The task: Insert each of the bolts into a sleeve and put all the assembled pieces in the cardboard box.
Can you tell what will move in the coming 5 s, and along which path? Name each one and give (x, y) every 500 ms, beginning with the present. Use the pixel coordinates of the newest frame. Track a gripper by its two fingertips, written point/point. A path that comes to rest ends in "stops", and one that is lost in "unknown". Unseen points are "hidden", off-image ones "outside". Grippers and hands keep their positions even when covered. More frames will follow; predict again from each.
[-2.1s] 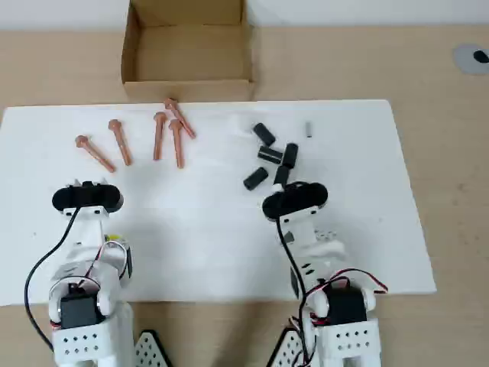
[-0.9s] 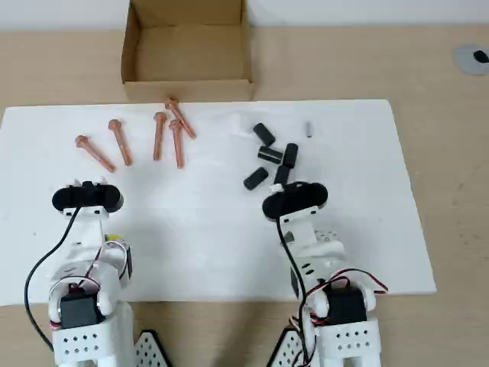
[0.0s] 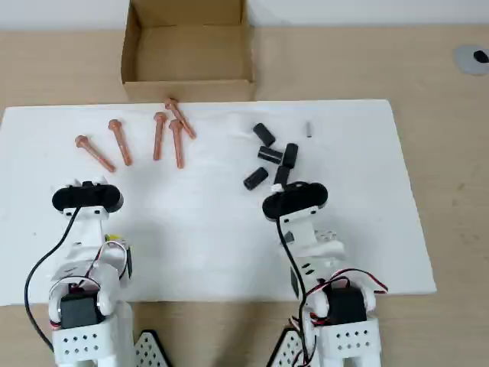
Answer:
left gripper: (93, 236)/(109, 235) (93, 236)/(109, 235) (93, 236)/(109, 235) (95, 236)/(110, 236) (88, 237)/(104, 234) (77, 227)/(94, 222) (68, 202)/(84, 194) (59, 173)/(75, 161) (76, 176)/(93, 156) (79, 163)/(95, 145) (75, 156)/(91, 139)
right gripper: (292, 234)/(306, 230) (292, 234)/(306, 230) (292, 234)/(306, 230) (292, 234)/(306, 230) (290, 232)/(305, 227) (289, 229)/(305, 223) (291, 211)/(307, 205) (295, 183)/(312, 177) (294, 177)/(311, 172) stops

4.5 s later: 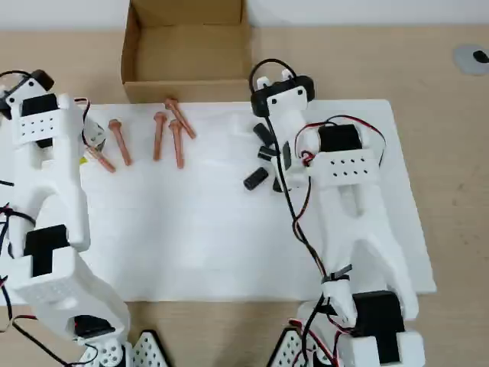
copper-colored bolt: (96, 154) (99, 151) (103, 148) (107, 146) (108, 147) (108, 148) (104, 154) (96, 167) (89, 179) (83, 188) (81, 192)
copper-colored bolt: (120, 141) (120, 141) (120, 141) (120, 141) (120, 141) (120, 141) (122, 141) (126, 141) (130, 141) stops
left gripper: (79, 163)/(95, 145) (75, 156)/(91, 139) (71, 149)/(87, 133) (73, 142)/(89, 127) (91, 141)/(107, 127) (92, 148)/(108, 134) (90, 154)/(104, 142) (86, 161)/(98, 153) (81, 168)/(92, 163) (78, 175)/(88, 172) (75, 180)/(86, 176)
right gripper: (294, 176)/(311, 171) (298, 175)/(315, 171) (301, 175)/(318, 171) (304, 174)/(321, 171) (304, 174)/(321, 171) (304, 175)/(321, 171) (302, 178)/(320, 173) (298, 185)/(317, 176) (294, 191)/(314, 179) (289, 193)/(311, 180) (283, 188)/(307, 180)

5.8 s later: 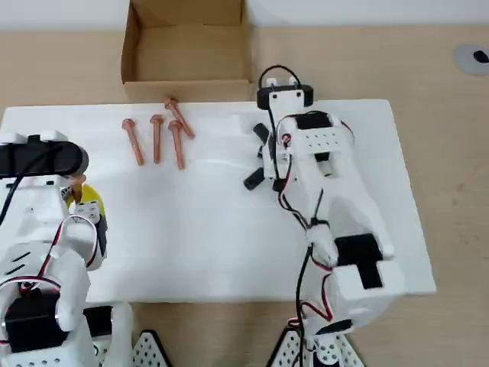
copper-colored bolt: (78, 197) (78, 197) (78, 197) (73, 194) (57, 176) (44, 192) (41, 198) (42, 196) (48, 174) (79, 179) (115, 191)
black sleeve: (281, 178) (283, 181) (286, 181) (286, 176) hidden hidden hidden (227, 190) (190, 210) (177, 221) (173, 230)
left gripper: (72, 187)/(83, 183) (72, 187)/(83, 183) (72, 187)/(83, 183) (66, 182)/(78, 179) (48, 160)/(61, 157) (28, 182)/(44, 172) (22, 190)/(40, 178) (21, 191)/(39, 178) (27, 169)/(44, 157) (60, 171)/(77, 161) (99, 181)/(116, 173)
right gripper: (274, 180)/(300, 179) (275, 179)/(297, 179) (277, 178)/(295, 178) (278, 173)/(295, 173) (283, 124)/(301, 121) (297, 110)/(318, 100) (290, 170)/(309, 160) (230, 192)/(250, 179) (179, 212)/(198, 197) (167, 224)/(184, 207) (163, 232)/(179, 215)

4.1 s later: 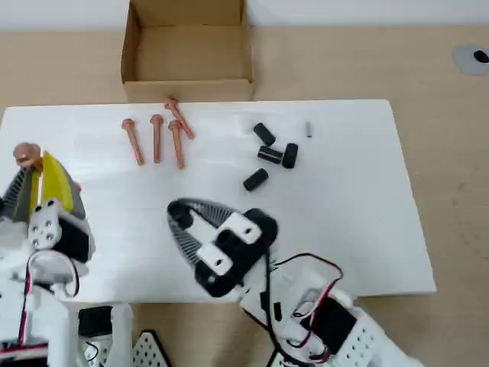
copper-colored bolt: (50, 169) (86, 181) (122, 194) (151, 204) (151, 205) (151, 207) (151, 207) (157, 209) (169, 213) (176, 230) (224, 184)
black sleeve: (180, 215) (177, 223) (173, 231) (170, 238) (170, 237) (174, 231) (175, 230) (176, 231) (179, 232) (181, 236) (225, 188)
left gripper: (28, 164)/(45, 151) (68, 173)/(85, 164) (107, 183)/(124, 176) (138, 191)/(156, 186) (137, 193)/(155, 187) (137, 197)/(155, 191) (137, 198)/(156, 193) (142, 198)/(165, 195) (155, 199)/(187, 200) (135, 196)/(185, 205) (59, 174)/(112, 159)
right gripper: (170, 217)/(188, 201) (166, 226)/(183, 209) (163, 234)/(178, 217) (160, 241)/(174, 223) (160, 240)/(175, 222) (163, 235)/(178, 217) (164, 233)/(180, 216) (166, 233)/(181, 215) (169, 232)/(184, 214) (170, 232)/(185, 214) (209, 190)/(228, 174)

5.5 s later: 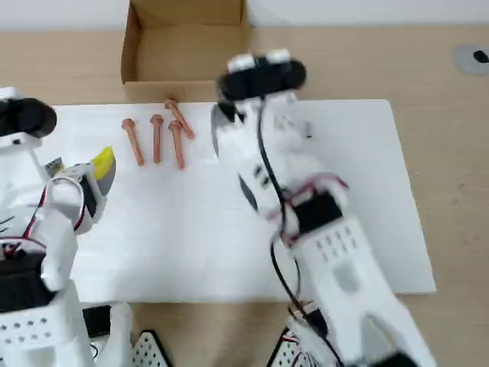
copper-colored bolt: hidden hidden hidden hidden hidden (208, 81) (211, 79) (222, 74) stops
black sleeve: (228, 111) hidden hidden hidden hidden hidden (219, 83) (226, 81) stops
left gripper: (60, 158)/(111, 147) (67, 167)/(116, 157) (74, 176)/(121, 166) (79, 182)/(124, 172) (79, 178)/(123, 167) (79, 168)/(122, 156) (93, 144)/(128, 126) (108, 135)/(136, 111) (114, 143)/(141, 114) (116, 149)/(143, 119) (118, 144)/(143, 115)
right gripper: (215, 110)/(235, 102) (218, 91)/(235, 84) (221, 72)/(236, 67) (222, 63)/(241, 57) (224, 67)/(249, 59) (228, 69)/(254, 61) (246, 74)/(271, 67) (263, 78)/(288, 71) (267, 81)/(292, 74) (267, 82)/(291, 75) (276, 83)/(300, 76)

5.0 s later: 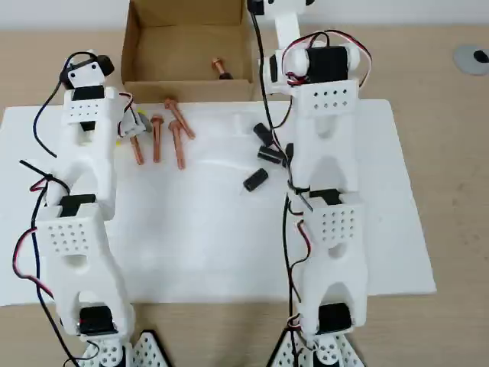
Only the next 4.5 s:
copper-colored bolt: (133, 141) (131, 141) (103, 135) (74, 128) (83, 157) (85, 168) (88, 180) (89, 185) stops
left gripper: (118, 144)/(143, 115) (124, 139)/(135, 131) (95, 128)/(106, 123) (66, 117)/(77, 114) (76, 153)/(89, 150) (78, 164)/(92, 160) (80, 175)/(94, 171) (82, 181)/(96, 176) (83, 182)/(97, 178) (84, 184)/(98, 179)
right gripper: (276, 83)/(300, 76) (277, 83)/(301, 76) (273, 102)/(298, 95) (270, 122)/(296, 113) (275, 167)/(300, 154) (279, 163)/(303, 154) (283, 158)/(307, 154) (283, 156)/(306, 154) (282, 155)/(302, 154) (280, 154)/(299, 154)

